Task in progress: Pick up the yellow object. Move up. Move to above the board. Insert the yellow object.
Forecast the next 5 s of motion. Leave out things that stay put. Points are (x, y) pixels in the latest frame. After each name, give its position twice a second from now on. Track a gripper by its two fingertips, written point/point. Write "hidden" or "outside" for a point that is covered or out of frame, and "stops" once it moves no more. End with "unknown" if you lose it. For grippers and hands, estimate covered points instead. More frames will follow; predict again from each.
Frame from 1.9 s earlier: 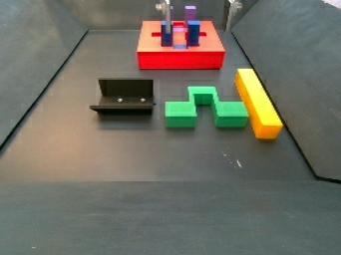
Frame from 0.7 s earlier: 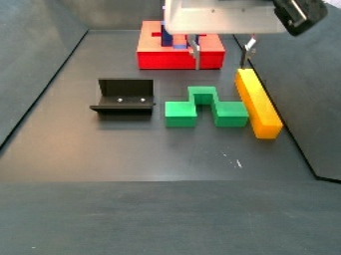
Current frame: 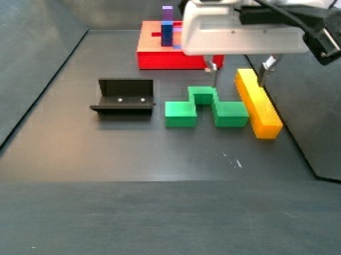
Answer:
yellow rectangular bar: (257, 103) (257, 103) (257, 103) (257, 103) (257, 103) (257, 103) (257, 103) (257, 103) (257, 103) (255, 102) (252, 98)
gripper: (213, 86)/(256, 85) (227, 91)/(269, 92) (235, 85)/(274, 86) (229, 88)/(268, 87) (233, 90)/(272, 88) (229, 99)/(267, 97) (230, 100)/(267, 99) (231, 102)/(268, 100) (240, 102)/(264, 101) (243, 100)/(260, 99) (239, 97)/(255, 96)

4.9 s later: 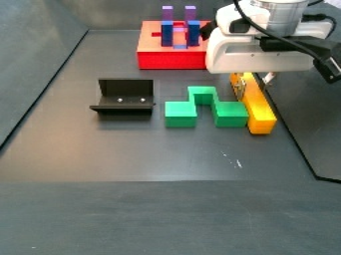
yellow rectangular bar: (252, 98) (252, 98) (257, 83) (283, 30) hidden hidden hidden hidden hidden hidden (170, 3)
gripper: (240, 98)/(256, 97) (240, 97)/(257, 97) (244, 81)/(262, 81) (263, 26)/(285, 25) outside outside outside outside outside outside (164, 2)/(177, 2)

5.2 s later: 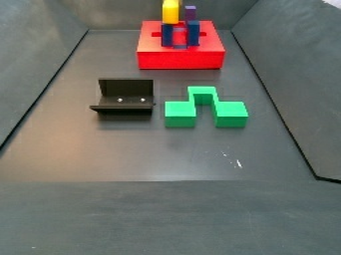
yellow rectangular bar: (171, 6) (173, 10) (178, 9) (179, 10) (181, 12) (182, 15) (178, 19) (178, 23) (179, 29) stops
gripper: (164, 5)/(177, 5) (166, 9)/(179, 9) (170, 8)/(183, 8) (171, 9)/(184, 9) (172, 12)/(185, 11) (173, 16)/(186, 15) (170, 20)/(182, 19) (170, 23)/(182, 22) (171, 31)/(183, 30) stops

